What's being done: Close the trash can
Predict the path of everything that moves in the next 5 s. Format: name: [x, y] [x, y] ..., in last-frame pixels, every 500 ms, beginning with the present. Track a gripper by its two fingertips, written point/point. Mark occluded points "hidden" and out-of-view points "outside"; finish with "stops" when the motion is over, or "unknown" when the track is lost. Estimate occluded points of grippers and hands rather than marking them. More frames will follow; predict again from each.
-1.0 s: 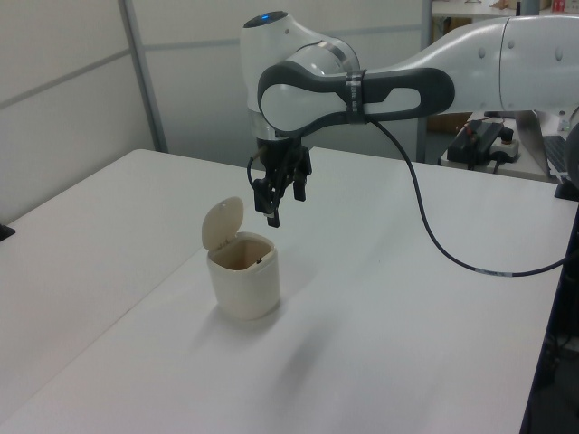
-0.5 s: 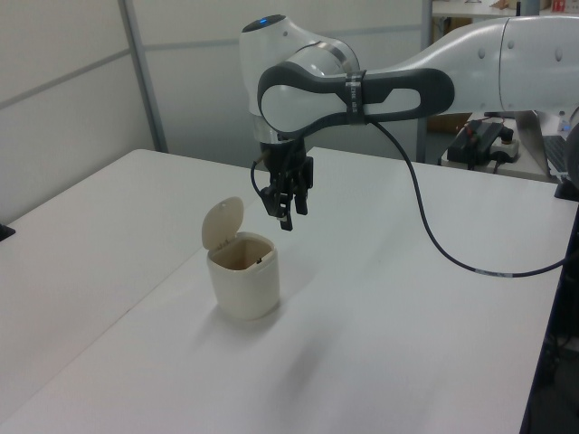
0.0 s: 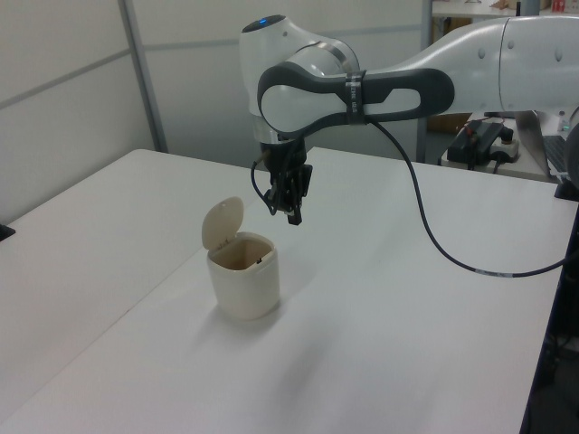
cream trash can lid: [223, 223] [223, 223] [223, 223] [223, 223] [226, 227] [236, 242] [242, 251] stops
gripper: [297, 221]/[295, 223] [285, 214]/[285, 214] [228, 184]/[228, 184] [210, 185]/[210, 185] [220, 212]/[220, 212] [250, 243]/[249, 243] [259, 253]/[259, 253] [260, 255]/[260, 255] [257, 243]/[257, 243] [275, 226]/[269, 231] [295, 212]/[278, 232]

